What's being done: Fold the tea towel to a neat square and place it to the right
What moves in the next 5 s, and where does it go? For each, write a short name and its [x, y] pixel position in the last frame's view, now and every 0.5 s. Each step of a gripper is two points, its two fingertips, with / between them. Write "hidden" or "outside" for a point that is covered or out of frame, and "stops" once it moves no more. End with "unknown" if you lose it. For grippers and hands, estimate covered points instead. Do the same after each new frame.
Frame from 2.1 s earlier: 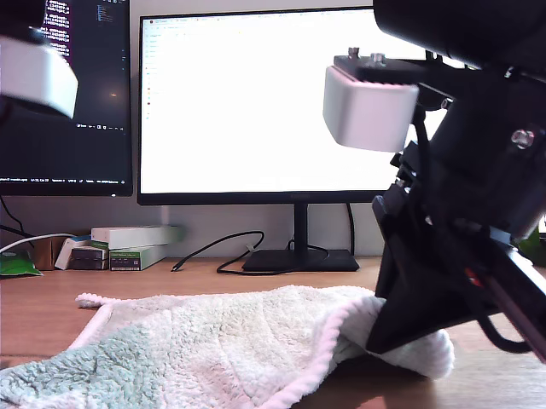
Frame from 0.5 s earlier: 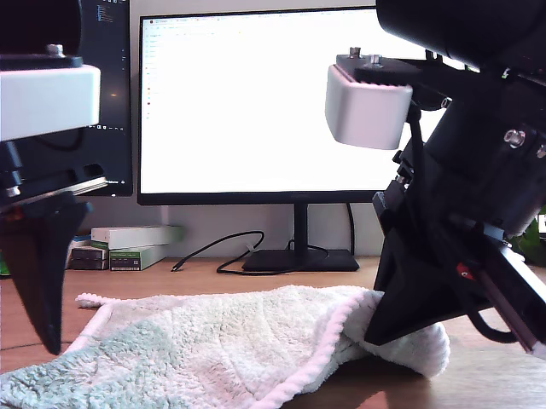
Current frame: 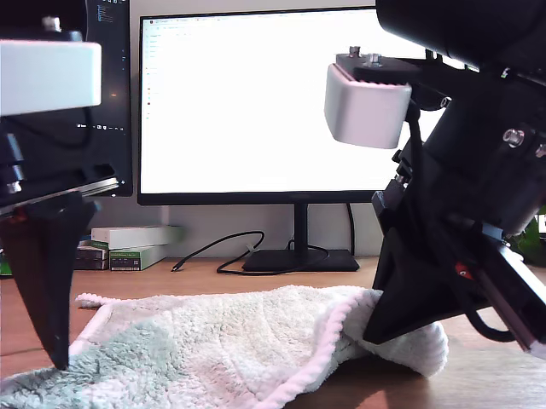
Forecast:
white fluffy tea towel: [216, 350] [216, 350] [217, 350] [218, 350] [225, 348] [225, 347] [224, 346] [223, 346] [222, 345] [223, 346] [234, 348]
left gripper: [62, 367]/[0, 407] [37, 358]/[0, 406] [47, 364]/[0, 406] [78, 379]/[0, 407] [106, 327]/[39, 378] [119, 339]/[56, 387] [131, 358]/[71, 400] [143, 370]/[90, 407] [157, 368]/[122, 407] [153, 398]/[126, 407] [123, 386]/[107, 398]
right gripper: [372, 321]/[368, 340] [372, 321]/[368, 340] [371, 320]/[367, 339] [369, 319]/[365, 337] [369, 319]/[365, 337] [367, 316]/[362, 335] [364, 313]/[359, 332] [361, 311]/[356, 329] [360, 309]/[355, 328] [363, 311]/[358, 330] [397, 337]/[398, 358]

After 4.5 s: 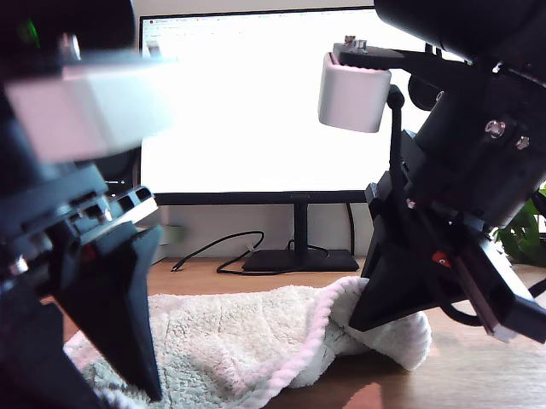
white fluffy tea towel: [222, 346] [232, 348] [243, 350] [253, 328] [260, 328] [258, 316] [257, 314] [256, 320] [255, 327] [255, 334] [254, 339]
left gripper: [156, 399]/[128, 407] [126, 387]/[109, 399] [96, 375]/[90, 389] [70, 371]/[60, 387] [12, 290]/[0, 317] [68, 253]/[64, 270] [104, 244]/[102, 256] [126, 254]/[124, 265] [136, 269]/[133, 280] [138, 287]/[135, 298] [145, 292]/[142, 302]
right gripper: [359, 308]/[354, 327] [394, 334]/[394, 355] [428, 360]/[434, 383] [421, 298]/[427, 320] [542, 311]/[544, 337] [453, 262]/[457, 282] [410, 242]/[414, 258] [397, 240]/[400, 254] [386, 248]/[389, 261] [375, 264]/[379, 275] [367, 277]/[370, 288]

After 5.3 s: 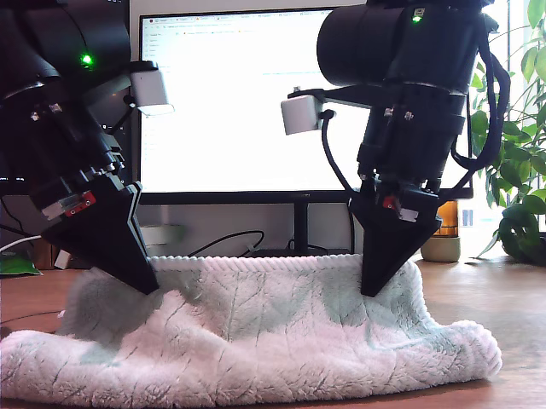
white fluffy tea towel: [253, 339] [252, 345] [252, 352] [252, 353] [252, 353] [252, 353] [251, 353] [249, 353] [247, 354] [250, 354] [271, 349]
left gripper: [154, 282]/[151, 292] [147, 291]/[141, 303] [133, 279]/[129, 287] [131, 213]/[126, 218] [146, 186]/[142, 191] [133, 195]/[129, 200] [120, 212]/[116, 217] [110, 264]/[106, 270] [101, 315]/[96, 322] [99, 354]/[93, 362] [127, 340]/[120, 347]
right gripper: [363, 284]/[367, 295] [369, 290]/[373, 300] [369, 287]/[373, 296] [362, 264]/[366, 269] [336, 251]/[341, 256] [356, 232]/[361, 238] [371, 223]/[375, 230] [363, 258]/[368, 264] [356, 293]/[362, 299] [354, 318]/[361, 323] [373, 321]/[379, 326]

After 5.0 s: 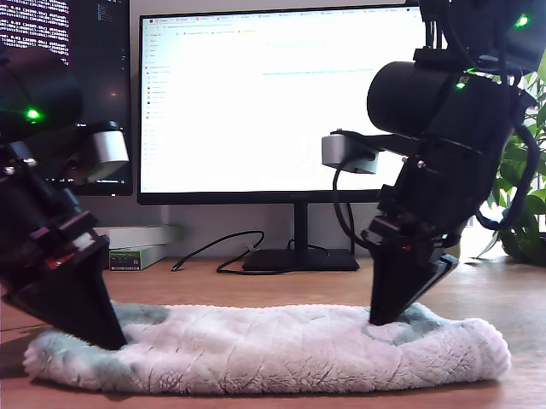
white fluffy tea towel: [269, 349] [289, 348] [295, 347] [288, 348] [276, 350] [272, 351] [267, 350] [250, 350] [239, 350] [239, 348] [246, 344]
left gripper: [125, 342]/[118, 349] [145, 327]/[139, 333] [170, 315]/[164, 320] [188, 307]/[182, 312] [203, 297]/[198, 302] [218, 293]/[213, 299] [235, 293]/[230, 298] [253, 292]/[247, 296] [261, 291]/[256, 295] [276, 289]/[271, 293] [283, 286]/[278, 290]
right gripper: [371, 320]/[377, 325] [390, 326]/[397, 332] [387, 335]/[396, 341] [371, 349]/[382, 356] [352, 363]/[365, 371] [345, 367]/[359, 375] [331, 369]/[346, 377] [299, 378]/[314, 386] [280, 380]/[294, 389] [273, 355]/[283, 362] [289, 335]/[296, 343]

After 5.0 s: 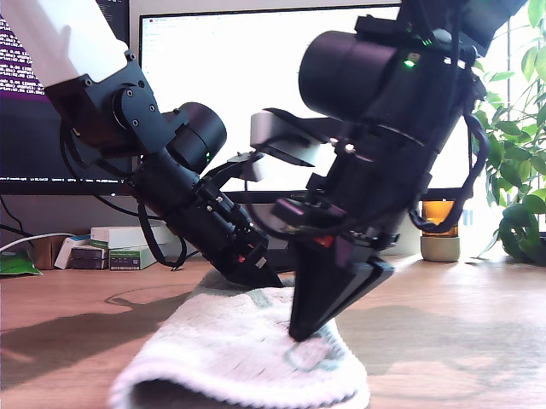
left gripper: [283, 285]/[278, 290] [272, 276]/[268, 280] [274, 254]/[270, 258] [231, 145]/[228, 150] [190, 115]/[187, 120] [161, 135]/[156, 145] [157, 170]/[151, 178] [159, 269]/[117, 327] [185, 313]/[136, 385] [197, 350]/[134, 405] [213, 360]/[161, 407]
right gripper: [291, 333]/[298, 341] [288, 289]/[294, 295] [285, 262]/[291, 268] [303, 128]/[308, 133] [365, 112]/[370, 118] [427, 154]/[434, 164] [428, 169]/[437, 180] [407, 224]/[425, 261] [402, 239]/[422, 281] [399, 234]/[417, 276] [395, 221]/[410, 261]

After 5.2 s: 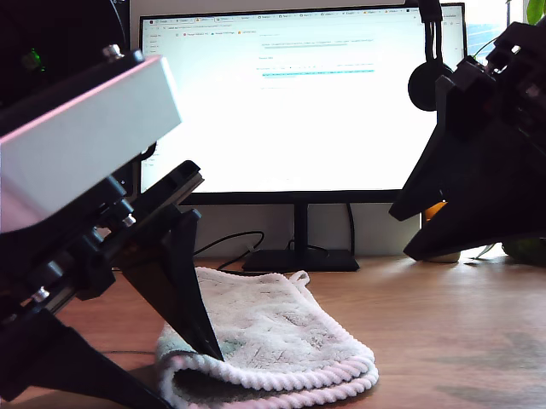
white fluffy tea towel: [255, 341] [254, 342] [256, 341] [260, 331] [263, 317] [257, 302] [254, 304] [256, 309] [266, 327] [294, 340] [320, 349]
left gripper: [220, 360]/[175, 407] [203, 380]/[180, 407] [197, 376]/[190, 395] [208, 328]/[202, 349] [220, 266]/[214, 287] [218, 234]/[212, 257] [211, 241]/[203, 266] [199, 252]/[190, 277] [181, 275]/[169, 307] [173, 287]/[155, 332] [169, 294]/[147, 351]
right gripper: [393, 215]/[408, 254] [385, 214]/[401, 254] [360, 211]/[380, 260] [330, 240]/[346, 296] [301, 290]/[305, 351] [311, 304]/[299, 393] [321, 337]/[315, 373] [332, 326]/[325, 355] [359, 334]/[361, 368] [415, 341]/[431, 386] [465, 345]/[493, 400]

